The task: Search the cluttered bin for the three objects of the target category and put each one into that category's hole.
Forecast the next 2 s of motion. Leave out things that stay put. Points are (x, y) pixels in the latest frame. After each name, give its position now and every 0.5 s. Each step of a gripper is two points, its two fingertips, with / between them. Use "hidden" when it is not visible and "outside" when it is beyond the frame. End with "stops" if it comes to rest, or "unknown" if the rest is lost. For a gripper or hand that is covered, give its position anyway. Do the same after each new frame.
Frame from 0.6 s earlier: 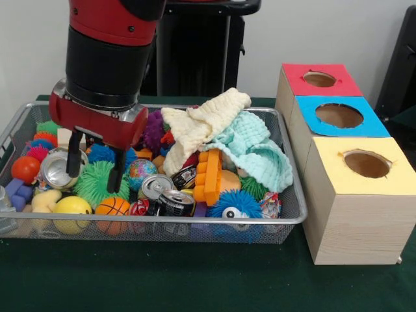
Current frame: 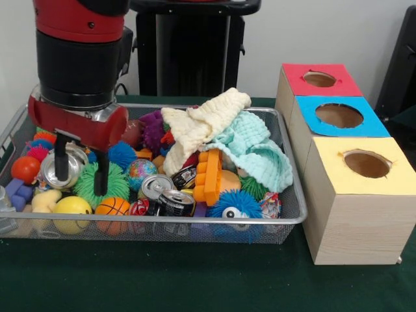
gripper: (88, 191)/(60, 180) (129, 176)/(102, 167) (174, 160)/(147, 153) (204, 153)/(175, 147) (217, 151)/(188, 145)

